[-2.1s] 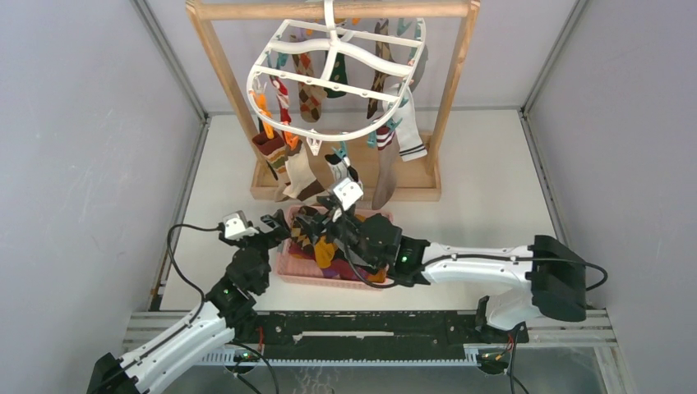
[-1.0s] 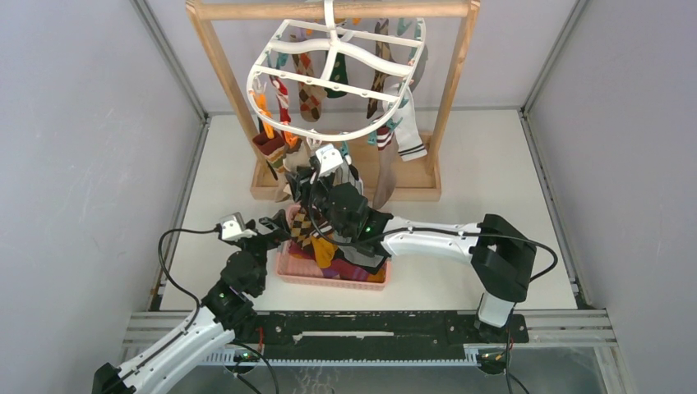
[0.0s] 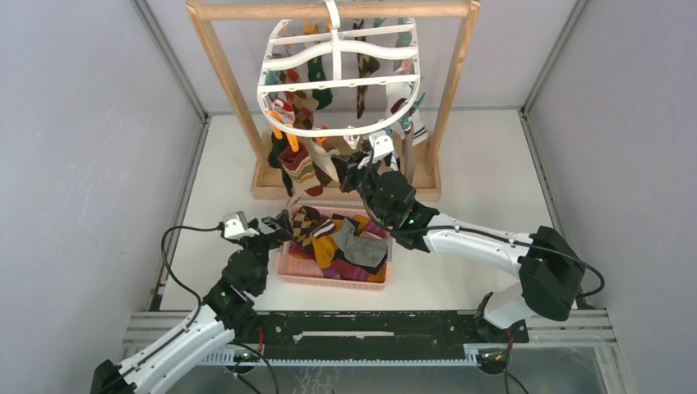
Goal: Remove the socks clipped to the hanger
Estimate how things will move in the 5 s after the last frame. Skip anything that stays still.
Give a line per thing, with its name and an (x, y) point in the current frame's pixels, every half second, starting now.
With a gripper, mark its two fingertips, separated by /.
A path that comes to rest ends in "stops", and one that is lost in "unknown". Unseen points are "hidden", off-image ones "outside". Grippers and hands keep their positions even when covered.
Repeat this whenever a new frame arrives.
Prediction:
beige sock with multicolour stripes: (301, 174) (321, 177) (344, 178) (366, 180) (373, 177) (374, 176) (367, 179) (365, 180) (372, 179) (381, 179) (396, 187)
cream and brown sock: (325, 162) (358, 169) (396, 157) (404, 152) (402, 160) (398, 166) (391, 168) (390, 169) (393, 168) (397, 166) (399, 165)
robot's left gripper: (257, 218)/(284, 210) (258, 218)/(285, 210) (259, 219)/(287, 211) (260, 219)/(287, 211) (262, 219)/(289, 212) (264, 220)/(292, 214) (266, 221)/(294, 216) (265, 220)/(293, 215) (266, 220)/(294, 215) (274, 220)/(301, 217) (283, 221)/(310, 222)
robot's right gripper: (334, 156)/(334, 156) (369, 151)/(369, 151) (403, 137)/(403, 137) (415, 133)/(415, 133) (408, 144)/(418, 144) (400, 183)/(414, 180) (367, 222)/(382, 215) (354, 217)/(370, 212) (349, 204)/(351, 204) (353, 202)/(353, 202) (376, 228)/(376, 227)

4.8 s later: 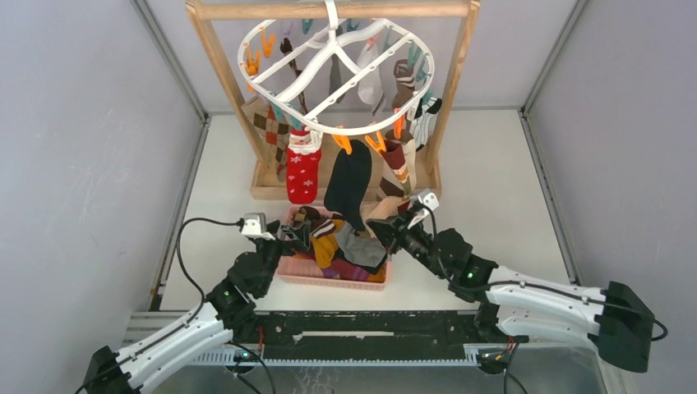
beige sock with multicolour stripes: (394, 184) (401, 194) (404, 192) (397, 192) (386, 193) (383, 194) (381, 195) (380, 194) (376, 190) (368, 186) (367, 184)
robot's left gripper: (280, 221)/(308, 220) (289, 222)/(316, 224) (305, 221)/(330, 231) (325, 224)/(345, 243) (336, 228)/(352, 252) (341, 230)/(355, 255) (349, 240)/(355, 254) (352, 248)/(352, 248) (349, 237)/(349, 237) (340, 231)/(340, 231) (336, 226)/(336, 226)
robot's right gripper: (368, 220)/(368, 220) (387, 236)/(387, 235) (386, 235)/(387, 235) (376, 230)/(377, 229) (367, 234)/(367, 234) (364, 239)/(364, 238) (362, 238)/(362, 238) (362, 238)/(362, 238) (362, 238)/(368, 230) (374, 234)/(389, 221) (379, 221)/(402, 202)

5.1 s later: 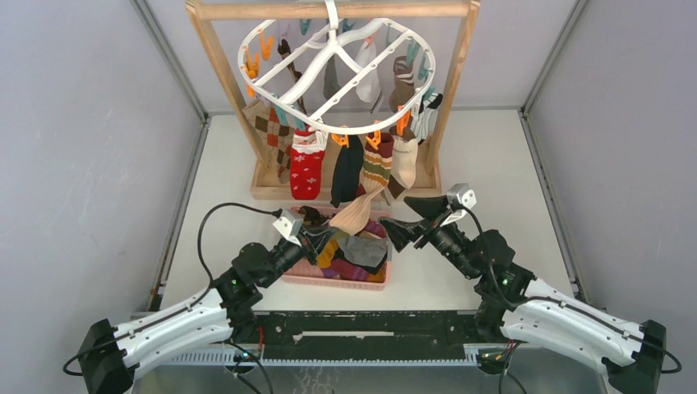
beige sock with multicolour stripes: (367, 184) (367, 184) (367, 184) (368, 184) (368, 184) (368, 185) (368, 185) (368, 186) (369, 186) (369, 186) (358, 198)
robot's right gripper: (380, 218)/(403, 199) (376, 184)/(401, 166) (360, 163)/(388, 143) (373, 145)/(400, 129) (365, 145)/(389, 128) (362, 143)/(385, 127) (360, 138)/(382, 123) (360, 133)/(379, 121) (361, 133)/(377, 122) (365, 130)/(376, 123) (369, 126)/(374, 124)

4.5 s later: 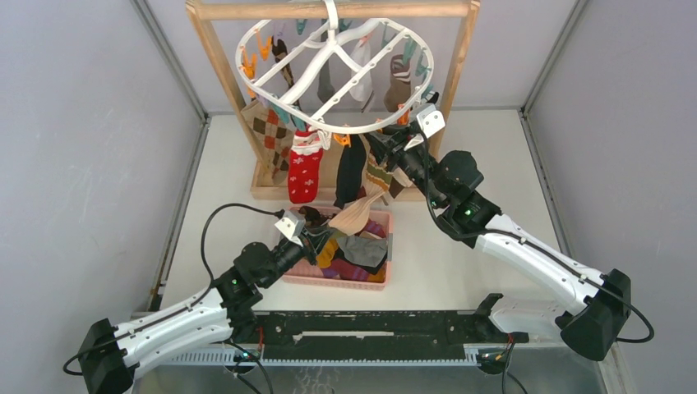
beige sock with multicolour stripes: (369, 186) (357, 199) (344, 212) (336, 221) (337, 225) (341, 230) (343, 234) stops
robot's left gripper: (334, 227)/(334, 227) (334, 227)/(334, 227) (323, 222)/(323, 222) (317, 221)/(317, 221) (321, 224)/(321, 224) (334, 225)/(334, 225) (335, 230)/(335, 230) (324, 225)/(345, 232) (304, 214)/(331, 220) (265, 214)/(295, 211) (229, 208)/(260, 196)
robot's right gripper: (366, 129)/(375, 123) (369, 126)/(374, 124) (369, 127)/(376, 123) (370, 151)/(394, 139) (390, 188)/(412, 180) (395, 198)/(417, 191) (394, 204)/(415, 196) (382, 220)/(402, 209) (371, 233)/(391, 219) (376, 221)/(403, 203) (422, 184)/(455, 178)

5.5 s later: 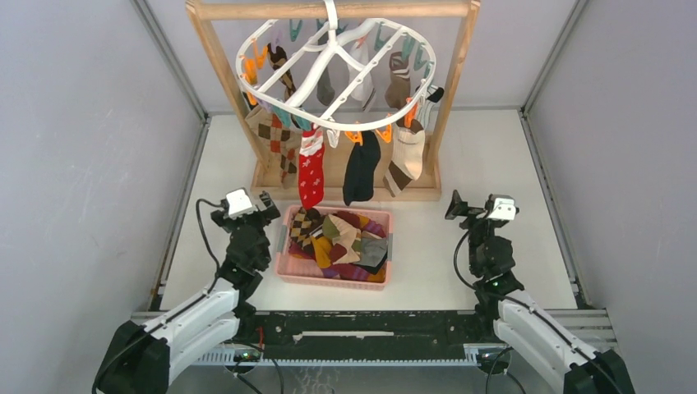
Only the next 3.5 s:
robot's left gripper: (231, 203)/(262, 191) (233, 194)/(264, 183) (235, 191)/(266, 183) (214, 201)/(245, 189) (217, 206)/(247, 195) (214, 200)/(244, 190) (211, 206)/(240, 194) (210, 206)/(239, 193)

